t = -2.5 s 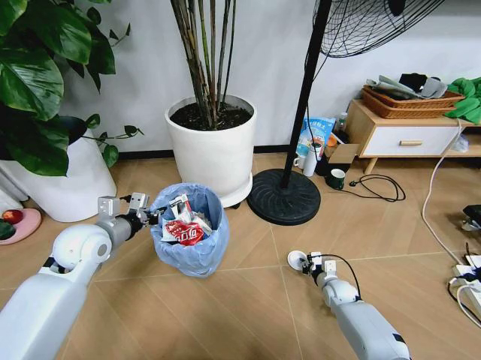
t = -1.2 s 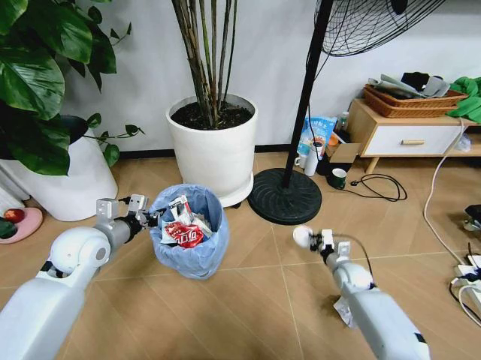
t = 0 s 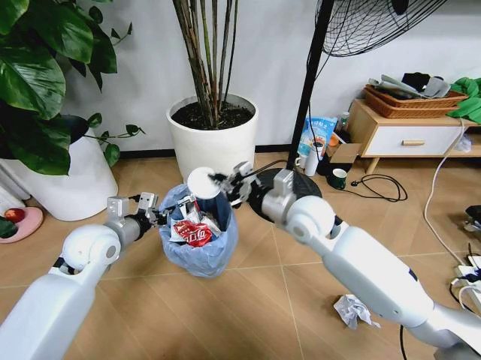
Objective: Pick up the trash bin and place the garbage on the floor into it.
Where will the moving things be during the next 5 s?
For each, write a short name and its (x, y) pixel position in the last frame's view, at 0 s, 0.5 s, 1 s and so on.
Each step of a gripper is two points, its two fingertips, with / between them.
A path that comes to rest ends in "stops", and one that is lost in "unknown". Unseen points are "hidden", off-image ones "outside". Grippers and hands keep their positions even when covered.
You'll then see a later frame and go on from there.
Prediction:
white paper cup: (204, 183) (200, 197) (216, 209) (216, 212) (216, 214) (219, 220) (220, 224) stops
crumpled white paper: (354, 311) (354, 311) (354, 311) (354, 311) (354, 311) (354, 311) (353, 310) (349, 306) (349, 297) (347, 264) (313, 210)
robot's right gripper: (211, 176)/(210, 176) (206, 187)/(200, 192) (218, 178)/(200, 191) (273, 163)/(249, 172) (333, 198)/(308, 203) (360, 264)/(334, 267) (364, 305)/(339, 306) (357, 303)/(338, 303) (349, 300)/(343, 299) (351, 267)/(351, 267) (316, 204)/(316, 204)

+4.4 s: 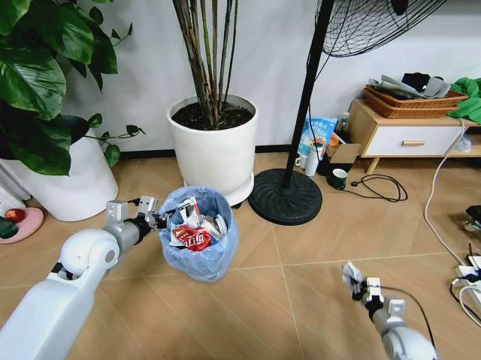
crumpled white paper: (352, 277) (324, 213) (267, 198) (210, 182) (210, 190) (209, 198) (213, 201) (213, 203) stops
robot's right gripper: (351, 276)/(351, 276) (328, 220)/(328, 220) (261, 172)/(261, 172) (208, 183)/(208, 183) (208, 193)/(199, 200) (215, 190)/(193, 205) (213, 181)/(191, 199) (239, 159)/(215, 172) (293, 162)/(267, 169) (341, 184)/(312, 188) (357, 209)/(325, 210)

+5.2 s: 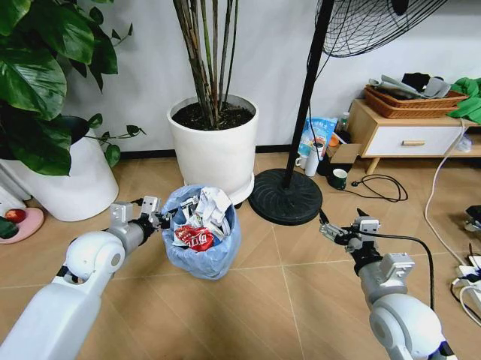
robot's right gripper: (355, 210)/(322, 211) (352, 212)/(319, 213) (348, 213)/(315, 215) (344, 215)/(312, 218) (344, 214)/(312, 217) (344, 215)/(312, 217) (347, 216)/(315, 217) (344, 215)/(312, 217) (340, 216)/(309, 218) stops

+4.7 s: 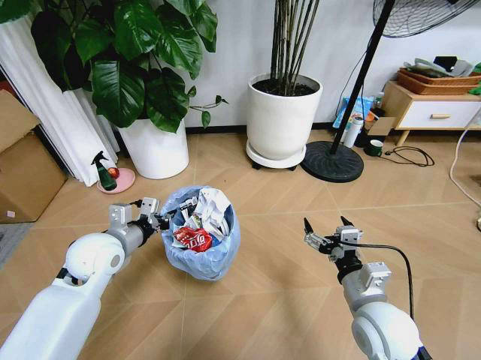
trash bin with blue bag: (201, 232) (200, 232) (199, 232) (200, 233) (200, 234) (199, 233) (199, 232) (199, 232) (193, 241) (176, 261) (170, 270)
white paper cup: (222, 227) (221, 227) (220, 227) (221, 227) (221, 228) (221, 228) (221, 227) (221, 227) (214, 234) (197, 251) (191, 259)
crumpled white paper: (213, 207) (211, 206) (211, 206) (211, 207) (211, 208) (211, 208) (211, 207) (210, 207) (204, 215) (186, 233) (179, 242)
robot's left gripper: (175, 212)/(175, 212) (174, 212)/(174, 212) (174, 212)/(174, 212) (174, 212)/(174, 212) (174, 213)/(174, 213) (174, 213)/(174, 213) (174, 213)/(174, 213) (174, 212)/(174, 212) (166, 219)/(166, 219) (139, 250)/(139, 250) (143, 256)/(143, 256)

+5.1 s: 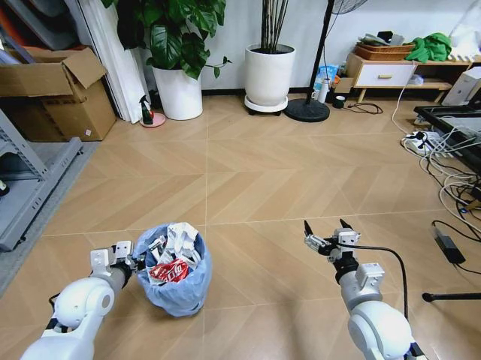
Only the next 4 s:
robot's left gripper: (146, 254)/(146, 254) (147, 256)/(147, 256) (144, 256)/(151, 255) (135, 255)/(156, 253) (123, 234)/(151, 229) (107, 231)/(141, 224) (102, 240)/(140, 233) stops
robot's right gripper: (338, 220)/(307, 222) (339, 220)/(308, 221) (341, 219)/(310, 221) (341, 218)/(310, 219) (348, 213)/(317, 214) (365, 227)/(330, 227) (373, 231)/(333, 230) (377, 229)/(336, 229) (377, 229)/(336, 229)

